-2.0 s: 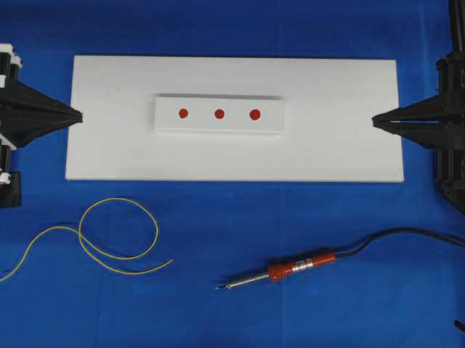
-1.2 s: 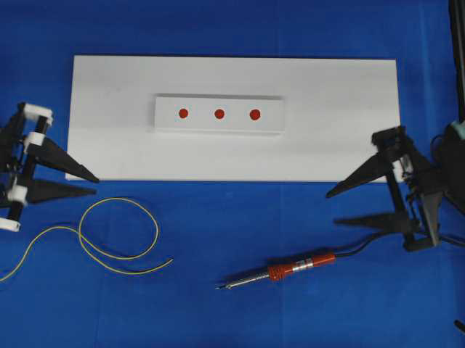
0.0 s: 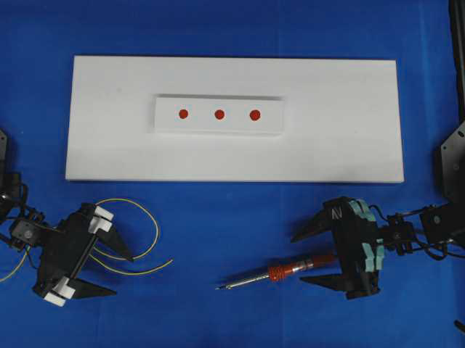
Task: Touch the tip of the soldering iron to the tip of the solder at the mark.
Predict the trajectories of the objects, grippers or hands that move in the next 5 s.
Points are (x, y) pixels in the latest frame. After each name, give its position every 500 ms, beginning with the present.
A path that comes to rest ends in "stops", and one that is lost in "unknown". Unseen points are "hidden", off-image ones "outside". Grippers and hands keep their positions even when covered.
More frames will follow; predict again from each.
red-handled soldering iron: (284, 270) (284, 268) (290, 266) (297, 265) (304, 254) (298, 185) (301, 118) (301, 111) (302, 109) (300, 109) (288, 109)
yellow solder wire: (95, 242) (93, 244) (95, 244) (98, 244) (97, 241) (94, 216) (98, 183) (96, 180) (91, 181) stops
robot's left gripper: (113, 274) (118, 276) (117, 274) (124, 273) (123, 264) (157, 189) (166, 130) (163, 123) (150, 130) stops
robot's right gripper: (309, 256) (305, 257) (305, 259) (316, 260) (324, 252) (316, 182) (317, 121) (317, 115) (317, 115) (317, 114) (303, 114)

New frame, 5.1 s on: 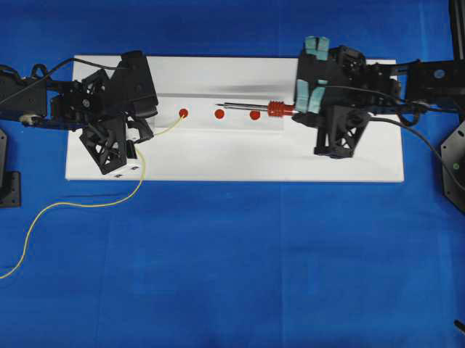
red-handled soldering iron: (286, 109) (270, 111) (255, 113) (248, 114) (248, 115) (248, 115) (248, 115) (248, 115) (248, 115) (249, 114) (273, 109)
robot's left gripper: (148, 133) (148, 133) (149, 133) (148, 133) (148, 133) (148, 133) (148, 133) (148, 133) (146, 132) (125, 129) (125, 130)
robot's right gripper: (299, 114) (271, 112) (261, 117) (262, 117) (263, 118) (263, 117) (263, 117) (263, 117) (263, 117) (263, 117) (290, 113)

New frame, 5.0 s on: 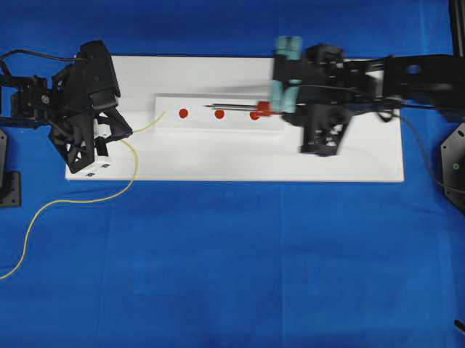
red-handled soldering iron: (273, 109) (298, 110) (298, 110) (297, 111) (292, 113) (287, 115) stops
yellow solder wire: (81, 179) (82, 179) (90, 177) (103, 176) stops
robot's left gripper: (125, 130) (125, 130) (153, 124) (184, 129) stops
robot's right gripper: (289, 113) (313, 114) (313, 114) (313, 115) (313, 116) (302, 119) stops

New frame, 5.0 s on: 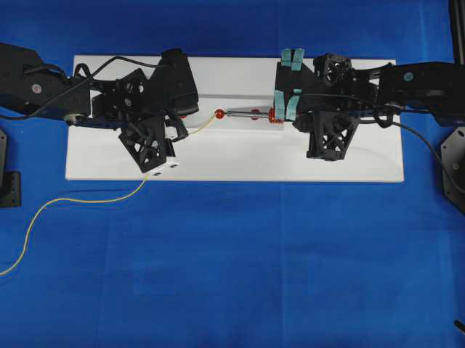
red-handled soldering iron: (284, 116) (284, 116) (285, 116) (298, 114) (332, 112) (332, 113) (331, 114) (330, 115) (329, 117) (326, 119) (323, 119)
yellow solder wire: (104, 178) (101, 177) (98, 176) (96, 177) (99, 177) (111, 175) (117, 175) (118, 176) stops
robot's left gripper: (185, 132) (185, 132) (162, 126) (162, 126) (162, 126) (194, 128) (221, 135) stops
robot's right gripper: (299, 120) (299, 120) (299, 120) (313, 117) (350, 118) (349, 119) (349, 119) (347, 119) (346, 121) (341, 124) (339, 124)

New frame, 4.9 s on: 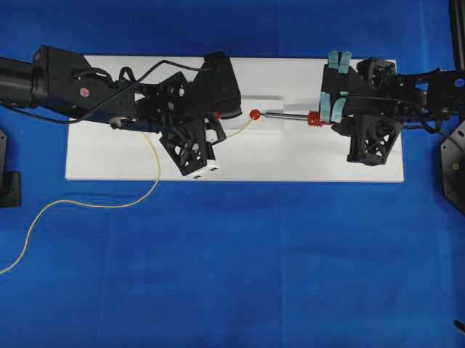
red-handled soldering iron: (323, 119) (323, 119) (323, 119) (323, 119) (323, 119) (323, 120) (323, 120) (321, 155) (320, 190) (319, 225) (301, 254)
yellow solder wire: (121, 176) (121, 176) (121, 176) (121, 176) (121, 176) (117, 177) (110, 179) (109, 198) (108, 217) (107, 236) (103, 239)
robot's left gripper: (223, 135) (223, 135) (223, 135) (223, 136) (223, 136) (216, 133) (193, 131) (190, 132) (188, 157) (155, 261) (150, 274)
robot's right gripper: (339, 123) (339, 124) (339, 124) (339, 124) (339, 124) (339, 124) (338, 124) (358, 116) (355, 138) (338, 226) (318, 255)

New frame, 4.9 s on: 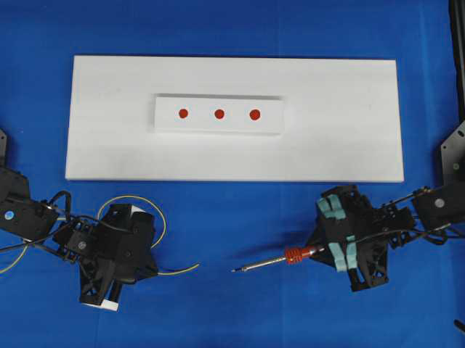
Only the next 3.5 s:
robot's left gripper: (150, 273) (150, 275) (143, 275) (134, 225) (97, 161) (58, 146) (55, 144) (54, 145)
robot's right gripper: (319, 253) (315, 255) (321, 255) (338, 187) (372, 130) (378, 138) stops

